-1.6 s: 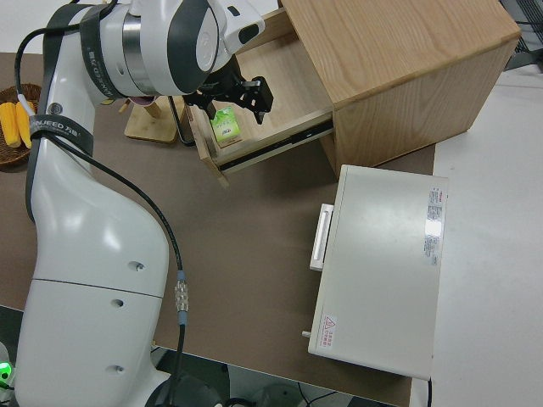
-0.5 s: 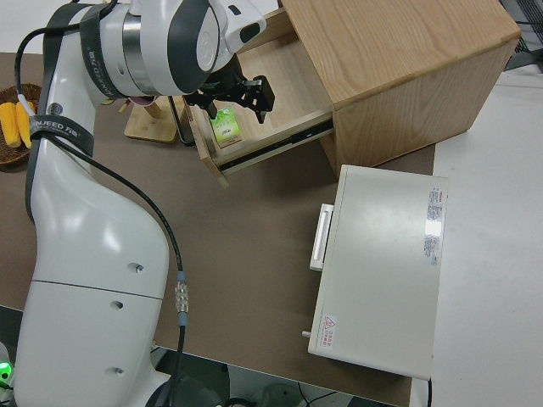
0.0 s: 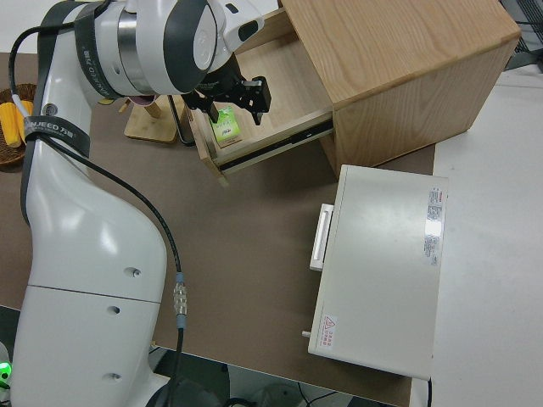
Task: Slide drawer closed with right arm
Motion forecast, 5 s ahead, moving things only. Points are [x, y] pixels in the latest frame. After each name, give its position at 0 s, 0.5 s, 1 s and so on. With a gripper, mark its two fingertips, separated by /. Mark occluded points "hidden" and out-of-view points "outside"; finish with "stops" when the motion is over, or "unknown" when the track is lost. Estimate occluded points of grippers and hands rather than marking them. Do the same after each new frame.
black robot gripper: [215, 121]/[258, 124] [224, 123]/[247, 124] [228, 123]/[233, 124] [195, 119]/[199, 120] [161, 115]/[165, 115] [141, 127]/[145, 126] [120, 139]/[125, 136] [118, 143]/[123, 140] [130, 142]/[135, 139] [146, 139]/[151, 136] [162, 136]/[167, 132]

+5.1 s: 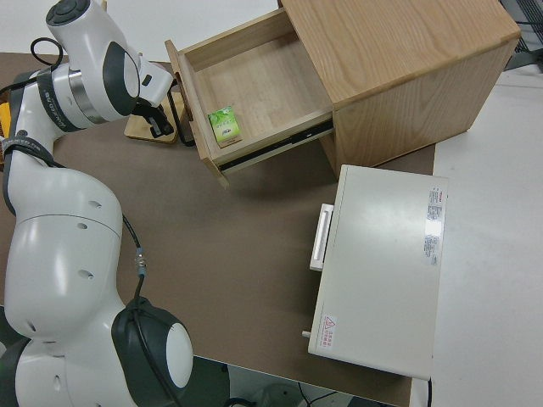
wooden drawer with black handle: [253, 95] [264, 91] [275, 86] [298, 77] [320, 68] [341, 60] [351, 56] [362, 52] stops
green tea packet: [225, 126] [237, 122] [249, 117] [272, 108] [295, 98] [313, 91] hidden hidden hidden hidden hidden
black robot gripper: [166, 135]/[171, 131] [185, 132]/[190, 128] [204, 129]/[209, 125] [228, 121]/[233, 118] [252, 114]/[257, 110] [273, 107]/[279, 104] [283, 103]/[288, 100] [293, 100]/[298, 97] [283, 101]/[288, 97] [267, 102]/[274, 98] [252, 104]/[259, 99]

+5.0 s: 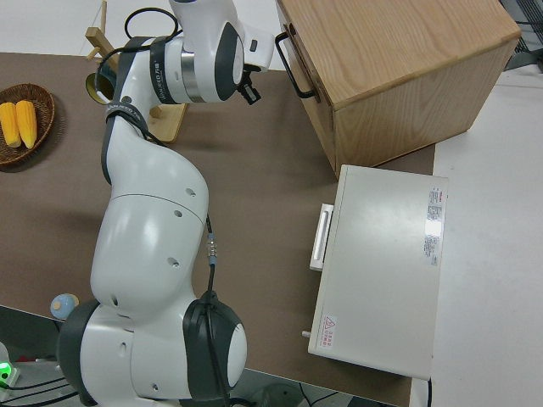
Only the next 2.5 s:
black robot gripper: [252, 104]/[259, 99] [217, 115]/[221, 111] [219, 121]/[223, 120] [226, 125]/[235, 126] [216, 123]/[246, 127] [209, 122]/[254, 127]

